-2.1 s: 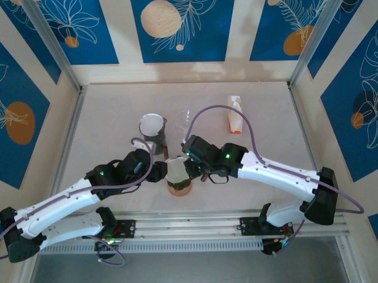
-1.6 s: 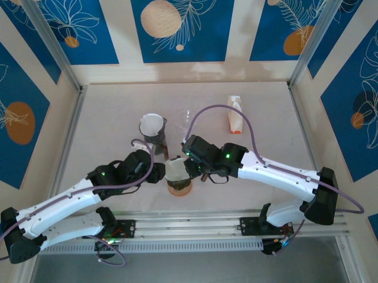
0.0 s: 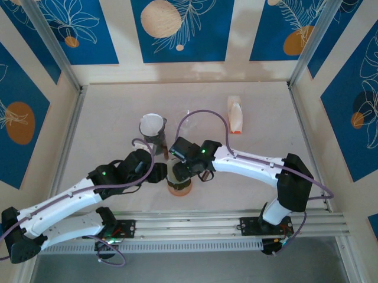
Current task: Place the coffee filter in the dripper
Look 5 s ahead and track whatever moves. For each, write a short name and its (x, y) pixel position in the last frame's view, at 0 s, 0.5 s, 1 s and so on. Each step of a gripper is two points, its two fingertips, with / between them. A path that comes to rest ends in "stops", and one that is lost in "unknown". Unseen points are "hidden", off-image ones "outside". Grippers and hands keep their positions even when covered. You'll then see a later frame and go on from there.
robot's left gripper: (153, 167)/(164, 167) (151, 166)/(166, 167) (151, 168)/(164, 168) (152, 168)/(165, 169) (152, 168)/(165, 168) (152, 168)/(165, 168) (151, 168)/(166, 168) (149, 164)/(168, 165) (139, 161)/(158, 160) (135, 161)/(154, 160) (133, 161)/(153, 160)
robot's right gripper: (180, 173)/(192, 167) (180, 174)/(192, 168) (180, 174)/(191, 168) (178, 170)/(190, 164) (187, 167)/(200, 162) (188, 166)/(201, 161) (194, 161)/(207, 157) (199, 164)/(213, 161) (199, 188)/(204, 187) (193, 198)/(194, 197) (192, 194)/(193, 194)

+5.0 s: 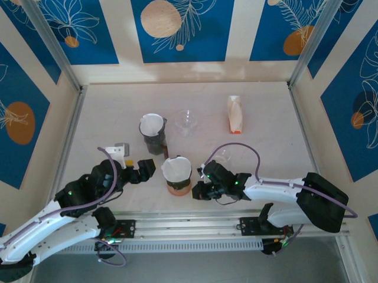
terracotta mug: (180, 185) (178, 185) (172, 181) (162, 173) (159, 168) stops
dark green dripper: (178, 175) (177, 174) (171, 170) (159, 162) (157, 156) stops
white paper filter: (177, 170) (175, 169) (169, 165) (158, 156) (155, 150) stops
glass carafe with wooden handle: (217, 162) (217, 162) (217, 161) (220, 160) (220, 160) (220, 160) (220, 160) (220, 160) (220, 160) (214, 164) (206, 171)
robot's left gripper: (133, 161)/(153, 160) (132, 160)/(152, 159) (128, 161)/(148, 160) (120, 159)/(139, 158) (117, 160)/(136, 158) (119, 159)/(139, 158) (128, 161)/(148, 161) (132, 161)/(152, 162) stops
robot's right gripper: (192, 194)/(193, 194) (189, 190)/(189, 190) (183, 187)/(183, 187) (171, 180)/(171, 180) (165, 176)/(165, 177) (169, 183)/(176, 183) (200, 161)/(212, 161) (224, 159)/(236, 163) (223, 157)/(233, 161) (223, 160)/(226, 161) (215, 165)/(216, 165)

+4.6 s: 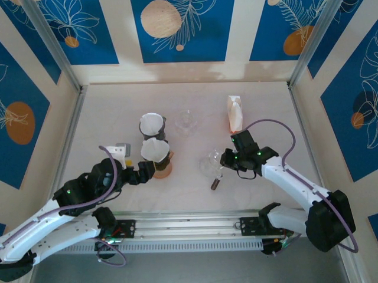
glass carafe with wooden handle: (213, 165) (205, 173) (199, 178) stops
clear dripper: (186, 122) (186, 122) (186, 122) (186, 122) (186, 122) (186, 122) (192, 125) (197, 128) (202, 134) (202, 155) (200, 166)
robot's right gripper: (223, 161)/(225, 162) (212, 164)/(213, 164) (206, 170)/(207, 169) (202, 171)/(207, 169) (199, 148)/(211, 147) (193, 125)/(203, 128) (195, 124)/(201, 125) (201, 126)/(202, 126) (216, 130)/(216, 130) (217, 150)/(218, 150) (211, 163)/(211, 163)

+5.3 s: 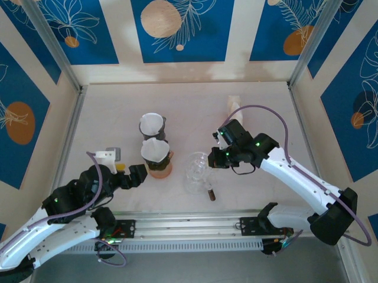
white paper filter: (235, 112) (235, 112) (235, 112) (235, 112) (235, 112) (235, 112) (235, 112) (235, 112) (235, 112) (235, 112) (232, 120)
robot's right gripper: (210, 163)/(210, 163) (209, 164)/(209, 164) (205, 164)/(214, 164) (204, 162)/(214, 162) (208, 159)/(219, 159) (221, 133)/(232, 134) (231, 112)/(239, 115) (231, 107)/(237, 111) (231, 106)/(236, 110) (233, 109)/(233, 109) (237, 109)/(237, 109)

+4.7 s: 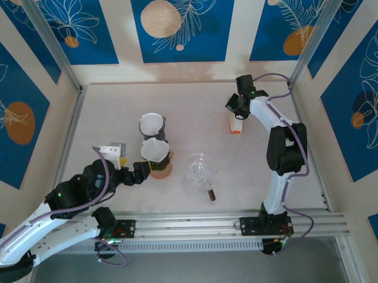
white paper filter: (235, 112) (230, 125) (224, 138) (217, 153) (209, 164) (205, 166) (201, 166) (198, 166) stops
robot's left gripper: (127, 159)/(148, 161) (127, 159)/(148, 161) (126, 160)/(146, 162) (126, 160)/(146, 162) (126, 161)/(147, 162) (126, 161)/(147, 162) (127, 161)/(148, 163) (128, 162)/(148, 163) (130, 162)/(150, 163) (151, 155)/(163, 158) (176, 154)/(190, 160)
robot's right gripper: (233, 109)/(233, 109) (241, 112)/(241, 113) (236, 127)/(236, 127) (220, 153)/(220, 153) (212, 160)/(212, 160) (202, 159)/(202, 159) (193, 163)/(193, 163) (191, 166)/(191, 166) (187, 166)/(193, 163) (199, 163)/(208, 160) (213, 166)/(222, 163)

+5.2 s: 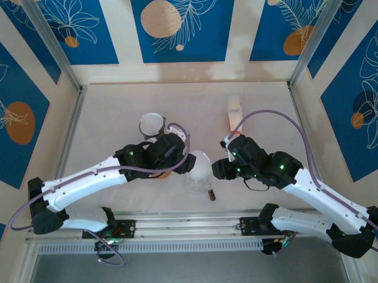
robot's left gripper: (178, 153)/(192, 159) (175, 156)/(188, 162) (172, 159)/(184, 165) (172, 159)/(184, 165) (173, 159)/(185, 165) (172, 159)/(187, 165) (170, 160)/(184, 166) (169, 158)/(184, 164) (175, 159)/(186, 163) (181, 162)/(185, 164) (185, 165)/(185, 165)
robot's right gripper: (214, 168)/(223, 165) (215, 168)/(225, 165) (213, 167)/(223, 164) (206, 160)/(214, 157) (209, 159)/(209, 159) stops

